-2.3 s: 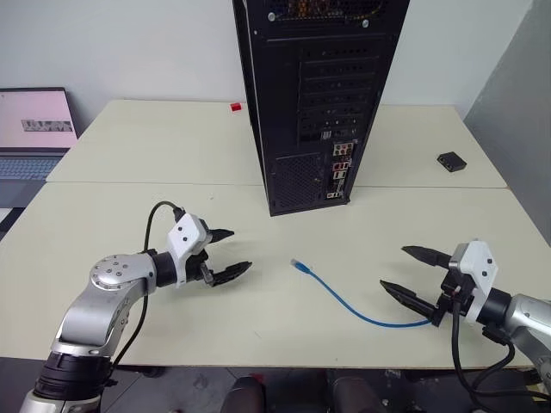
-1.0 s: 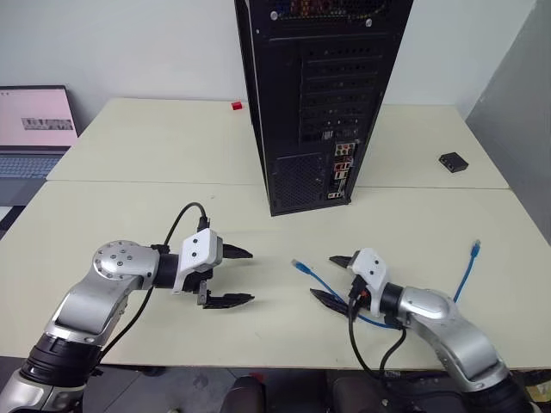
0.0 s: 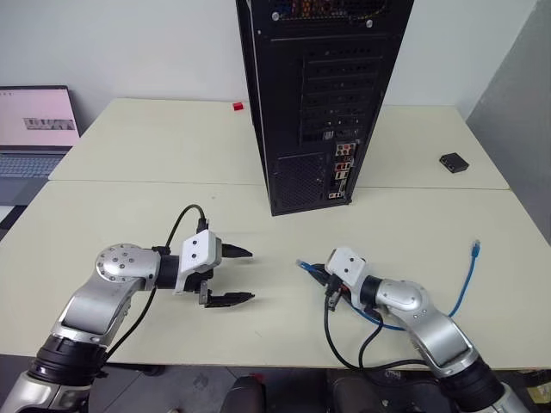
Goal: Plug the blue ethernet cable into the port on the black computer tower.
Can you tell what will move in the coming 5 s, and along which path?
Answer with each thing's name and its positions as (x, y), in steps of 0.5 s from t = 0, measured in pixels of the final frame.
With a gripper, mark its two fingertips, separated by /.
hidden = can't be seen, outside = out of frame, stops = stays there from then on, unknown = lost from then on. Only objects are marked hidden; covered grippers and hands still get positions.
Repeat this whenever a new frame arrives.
blue ethernet cable: (399, 296) (402, 288) (402, 284) (402, 284) (403, 283) (403, 283) (402, 281) (402, 279) (401, 278) (401, 267) (400, 265)
left gripper: (253, 255)/(255, 295) (279, 236)/(280, 278) (300, 241)/(298, 274) (303, 245)/(300, 272) (302, 247)/(300, 269) (302, 250)/(300, 266) (311, 248)/(308, 263) (313, 246)/(310, 258) (316, 244)/(313, 253) (310, 229)/(307, 238) (307, 227)/(305, 236)
right gripper: (311, 265)/(307, 270) (314, 261)/(312, 267) (313, 257)/(311, 265) (312, 256)/(311, 264) (312, 256)/(311, 264) (312, 256)/(311, 263) (322, 250)/(318, 265) (335, 244)/(326, 267) (348, 237)/(335, 270) (332, 229)/(319, 255) (316, 224)/(306, 244)

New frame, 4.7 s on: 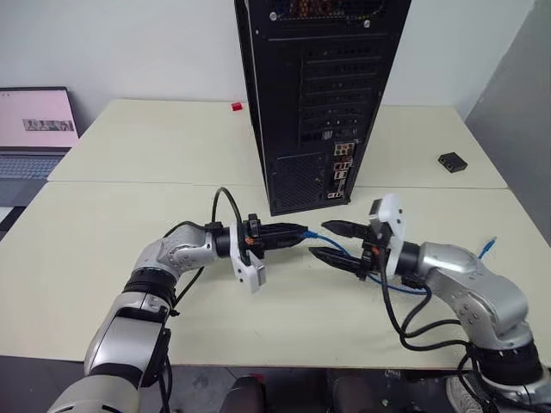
blue ethernet cable: (400, 265) (399, 264) (399, 264) (399, 265) (400, 263) (401, 242) (401, 242) (401, 241) (401, 239) (400, 237) (395, 235)
left gripper: (308, 228)/(306, 237) (307, 226)/(304, 236) (309, 225)/(306, 235) (304, 220)/(304, 236) (275, 206)/(289, 232) (272, 206)/(287, 229) (276, 206)/(293, 228) stops
right gripper: (321, 225)/(308, 249) (313, 223)/(304, 241) (309, 227)/(307, 234) (312, 228)/(309, 235) (321, 219)/(319, 225) (332, 183)/(328, 188) (344, 176)/(338, 180) (346, 173)/(341, 176) (344, 171)/(339, 174) (342, 169)/(337, 172) (336, 165)/(331, 169)

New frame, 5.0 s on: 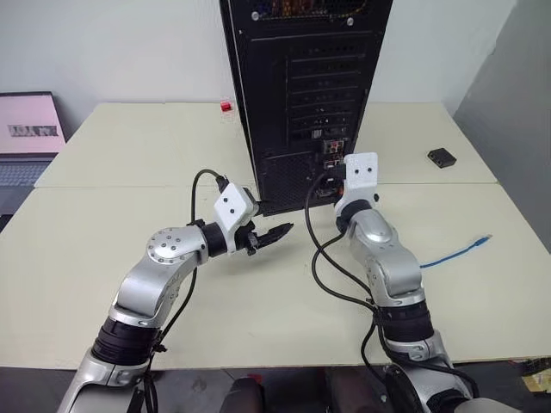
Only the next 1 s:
left gripper: (276, 203)/(294, 225) (275, 204)/(293, 225) (254, 200)/(266, 222)
right gripper: (336, 165)/(331, 169) (333, 165)/(327, 169) (356, 186)/(336, 202)

